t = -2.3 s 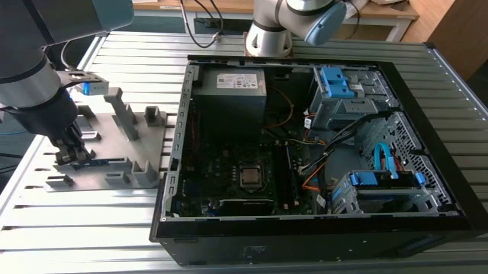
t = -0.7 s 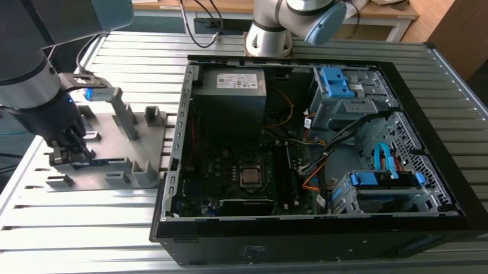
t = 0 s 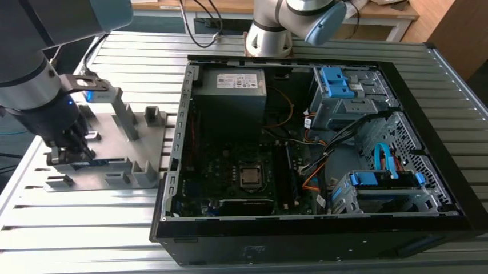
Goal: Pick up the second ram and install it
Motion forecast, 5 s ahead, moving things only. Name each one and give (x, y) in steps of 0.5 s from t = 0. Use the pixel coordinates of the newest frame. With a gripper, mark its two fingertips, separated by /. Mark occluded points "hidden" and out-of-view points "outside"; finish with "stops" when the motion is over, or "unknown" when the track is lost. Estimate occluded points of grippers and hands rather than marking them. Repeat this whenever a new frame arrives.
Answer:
gripper: (86, 158)/(86, 158) (87, 158)/(87, 158) (87, 158)/(87, 158) (87, 157)/(87, 159) (88, 154)/(85, 163) (90, 156)/(87, 165) (92, 156)/(89, 165) (93, 157)/(90, 166) stops

